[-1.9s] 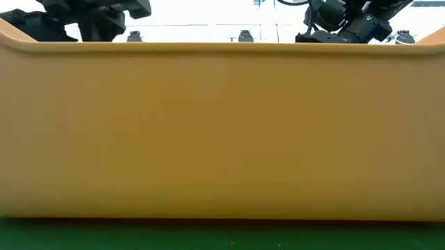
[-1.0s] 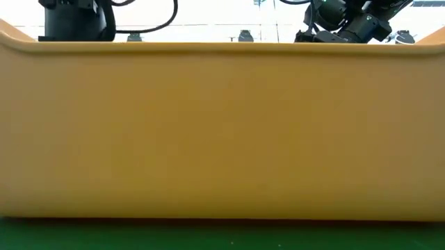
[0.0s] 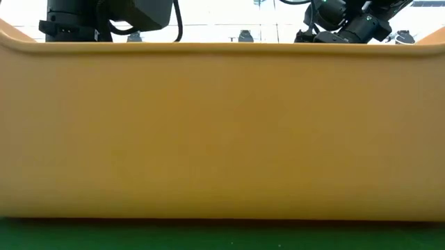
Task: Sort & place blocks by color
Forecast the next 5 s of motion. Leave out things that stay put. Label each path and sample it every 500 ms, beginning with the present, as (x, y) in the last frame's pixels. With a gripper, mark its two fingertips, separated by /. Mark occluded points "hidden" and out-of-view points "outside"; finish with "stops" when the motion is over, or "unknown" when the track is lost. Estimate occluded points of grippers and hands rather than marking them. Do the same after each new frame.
left gripper: (96, 184)/(74, 184) (118, 119)/(102, 119) (133, 108)/(120, 108) (143, 117)/(126, 118) (149, 126)/(122, 129) (164, 78)/(140, 87) (186, 38)/(173, 51) (188, 26)/(179, 40) stops
right gripper: (297, 92)/(314, 102) (296, 92)/(313, 102) (291, 88)/(308, 99) (297, 90)/(314, 101) (321, 104)/(341, 110) (342, 122)/(366, 126) (350, 138)/(376, 142) (359, 151)/(385, 154) (363, 157)/(388, 161) (368, 163)/(386, 165) (367, 156)/(384, 158)

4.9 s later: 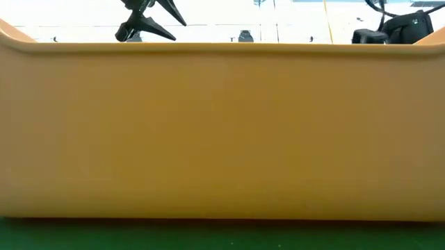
left gripper: (186, 26)/(176, 40) (185, 26)/(175, 40) (178, 35)/(167, 46) (175, 40)/(162, 50) (178, 38)/(166, 49) (197, 31)/(187, 44) (216, 24)/(208, 39) (226, 22)/(218, 38) (236, 20)/(228, 37) (243, 19)/(236, 36) (241, 25)/(236, 35)
right gripper: (371, 160)/(387, 162) (351, 139)/(369, 142) (347, 141)/(366, 145) (342, 147)/(360, 152) (330, 148)/(341, 152) (292, 104)/(301, 110) (255, 61)/(261, 68) (250, 50)/(255, 56) (245, 40)/(249, 44) (241, 31)/(244, 35) (240, 32)/(243, 36)

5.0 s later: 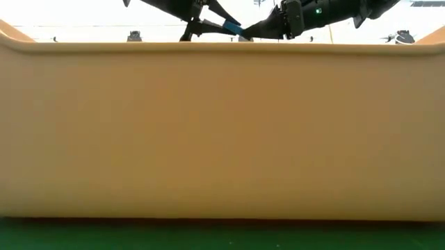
blue block: (236, 30) (232, 39) hidden hidden hidden hidden hidden hidden hidden hidden hidden
left gripper: (241, 25)/(236, 35) (238, 36)/(233, 44) (174, 75)/(165, 80) (122, 111)/(111, 111) (115, 121)/(95, 121) (153, 91)/(133, 99) (174, 63)/(161, 73) (195, 36)/(188, 46) (204, 20)/(200, 31) (206, 13)/(201, 25) (207, 5)/(203, 18)
right gripper: (240, 32)/(243, 36) (259, 43)/(265, 48) (293, 68)/(305, 75) (342, 103)/(360, 108) (369, 119)/(389, 124) (375, 122)/(396, 125) (367, 130)/(388, 134) (358, 139)/(379, 144) (352, 140)/(372, 145) (347, 137)/(366, 142) (343, 133)/(360, 139)

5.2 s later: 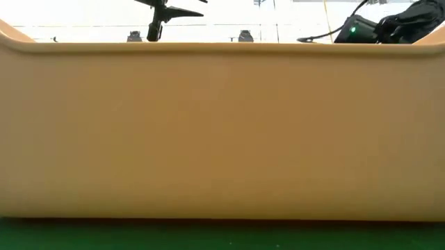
left gripper: (208, 2)/(204, 15) (206, 26)/(199, 39) (204, 51)/(194, 62) (198, 76)/(184, 87) (170, 108)/(150, 115) (143, 140)/(117, 143) (132, 152)/(111, 154) (125, 160)/(113, 161) (168, 118)/(158, 122) (212, 76)/(204, 83) (235, 54)/(229, 63)
right gripper: (341, 132)/(358, 138) (341, 132)/(358, 138) (341, 133)/(358, 138) (340, 130)/(357, 136) (334, 110)/(349, 121) (328, 91)/(341, 106) (326, 87)/(339, 103) (325, 87)/(338, 103) (300, 70)/(309, 89) (275, 53)/(280, 76) (252, 42)/(255, 68)

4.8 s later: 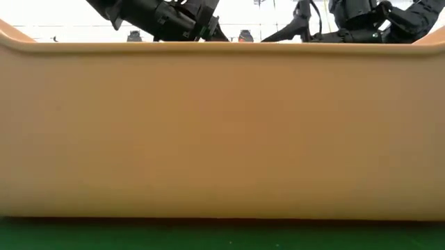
left gripper: (238, 51)/(232, 60) (232, 58)/(225, 67) (222, 71)/(214, 79) (219, 73)/(211, 81) (224, 67)/(216, 75) (229, 60)/(222, 69) (234, 53)/(227, 62) (234, 57)/(227, 66) (233, 61)/(226, 70) (225, 71)/(217, 79) (206, 88)/(196, 95)
right gripper: (260, 42)/(263, 68) (240, 41)/(243, 69) (222, 53)/(228, 78) (218, 64)/(223, 79) (224, 71)/(228, 81) (232, 79)/(237, 88) (240, 87)/(246, 96) (273, 97)/(281, 104) (306, 106)/(316, 111) (323, 114)/(335, 118) (318, 119)/(333, 124)

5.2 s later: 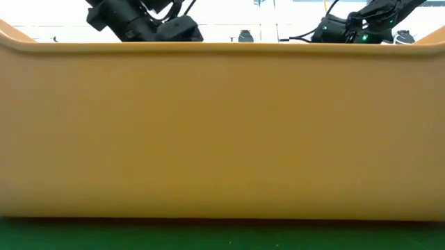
red block: hidden hidden hidden hidden hidden hidden hidden hidden hidden (179, 25) (193, 25)
left gripper: (198, 95)/(188, 101) (184, 113)/(169, 118) (170, 130)/(150, 135) (156, 149)/(132, 151) (152, 152)/(134, 154) (157, 145)/(144, 148) (171, 120)/(157, 125) (176, 86)/(165, 91) (180, 59)/(168, 65) (182, 60)/(162, 71) (191, 66)/(170, 75)
right gripper: (316, 121)/(332, 126) (312, 113)/(329, 120) (308, 106)/(325, 114) (306, 103)/(323, 111) (306, 103)/(323, 111) (305, 101)/(322, 109) (301, 94)/(319, 103) (298, 84)/(315, 94) (298, 77)/(316, 87) (306, 78)/(327, 85) (307, 78)/(328, 85)

